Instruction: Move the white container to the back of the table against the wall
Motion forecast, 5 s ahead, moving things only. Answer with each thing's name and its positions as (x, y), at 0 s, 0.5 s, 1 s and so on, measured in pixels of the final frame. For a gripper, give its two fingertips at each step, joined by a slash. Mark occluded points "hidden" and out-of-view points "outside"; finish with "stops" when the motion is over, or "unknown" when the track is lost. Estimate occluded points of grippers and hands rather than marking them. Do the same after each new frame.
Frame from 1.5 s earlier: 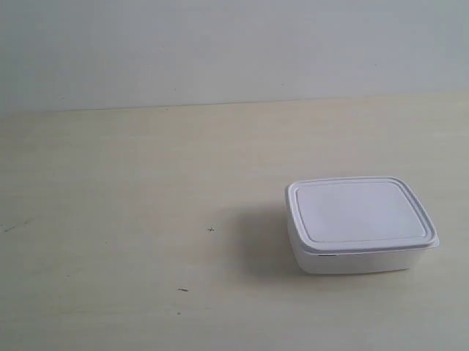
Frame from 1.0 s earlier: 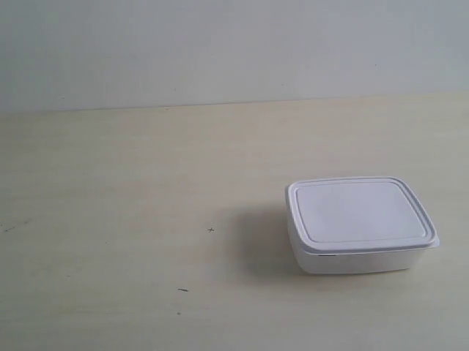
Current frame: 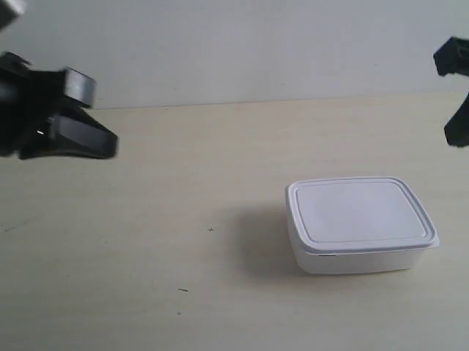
white lidded container: (361, 224) (361, 224) (361, 224) (361, 224) (361, 224) (358, 222) (353, 210) (342, 188) (331, 167) (326, 152) (321, 137)
robot's left gripper: (115, 148)/(116, 148) (287, 260)/(289, 260) (346, 271)/(348, 271) (357, 298)/(359, 298) (362, 293)/(364, 294) (358, 282)/(360, 283) (341, 272)/(343, 273) (319, 229)/(320, 229) (309, 190)/(311, 191) (299, 177)/(300, 178) (291, 166)/(292, 166)
robot's right gripper: (448, 137)/(449, 137) (443, 280)/(444, 280) (428, 285)/(428, 285) (416, 284)/(417, 284) (414, 279)/(415, 279) (411, 273)/(412, 273) (395, 254)/(396, 254) (382, 231)/(383, 232) (364, 192)/(364, 192) (349, 167)/(349, 168) (342, 163)/(343, 163)

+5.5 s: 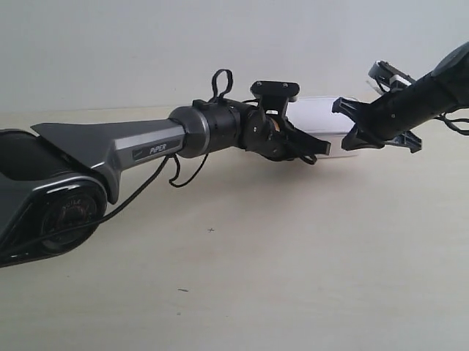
white lidded container: (317, 127) (320, 122) (316, 111) (314, 107) (313, 105) stops
robot's left gripper: (299, 150)/(300, 150) (303, 145)/(304, 145) (299, 129)/(300, 129) (294, 144)/(295, 145) (295, 146)/(296, 146) (295, 146)/(296, 146) (305, 143)/(306, 143) (331, 131)/(333, 131) outside outside outside
robot's right gripper: (342, 148)/(343, 148) (339, 146)/(340, 146) (325, 131)/(326, 131) (315, 126)/(316, 127) (315, 118)/(315, 118) (310, 121)/(310, 121) (324, 125)/(325, 125) (365, 105)/(365, 105) (428, 22)/(429, 23) outside outside

